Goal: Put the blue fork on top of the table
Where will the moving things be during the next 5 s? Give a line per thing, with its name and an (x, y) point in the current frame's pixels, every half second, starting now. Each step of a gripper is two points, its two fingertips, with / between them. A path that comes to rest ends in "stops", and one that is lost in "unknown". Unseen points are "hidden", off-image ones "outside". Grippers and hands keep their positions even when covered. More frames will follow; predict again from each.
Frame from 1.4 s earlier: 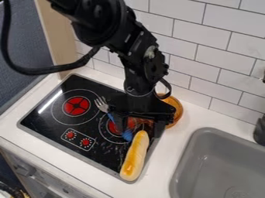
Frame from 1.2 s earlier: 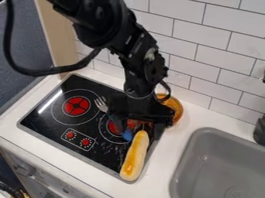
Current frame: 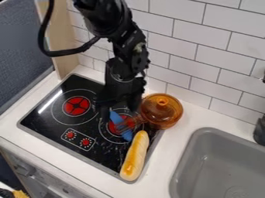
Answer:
blue-handled fork: (115, 119) (115, 119) (116, 119) (121, 117) (123, 117) (98, 103) (94, 92) (115, 107) (140, 128) (168, 159) (167, 174)
black robot gripper: (105, 122)/(133, 111) (104, 124)/(130, 115) (108, 127)/(131, 117) (115, 125)/(133, 117) (118, 123)/(132, 117) (96, 110)/(110, 105) (92, 98)/(106, 92) (114, 114)/(128, 107) (137, 137)/(153, 128) (164, 169)/(181, 160) (164, 186)/(181, 178)

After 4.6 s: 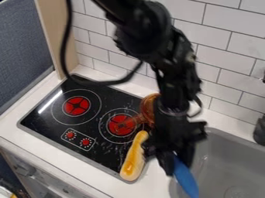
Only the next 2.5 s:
blue-handled fork: (173, 165) (166, 177) (156, 176) (142, 164) (132, 138) (127, 120)
toy bread loaf: (135, 156) (133, 155) (118, 152) (102, 142) (97, 141) (97, 141)
black robot gripper: (169, 175)/(187, 167) (162, 189)/(179, 181) (153, 192)/(169, 185) (139, 173)/(153, 165) (131, 147)/(143, 138) (127, 128)/(137, 119)

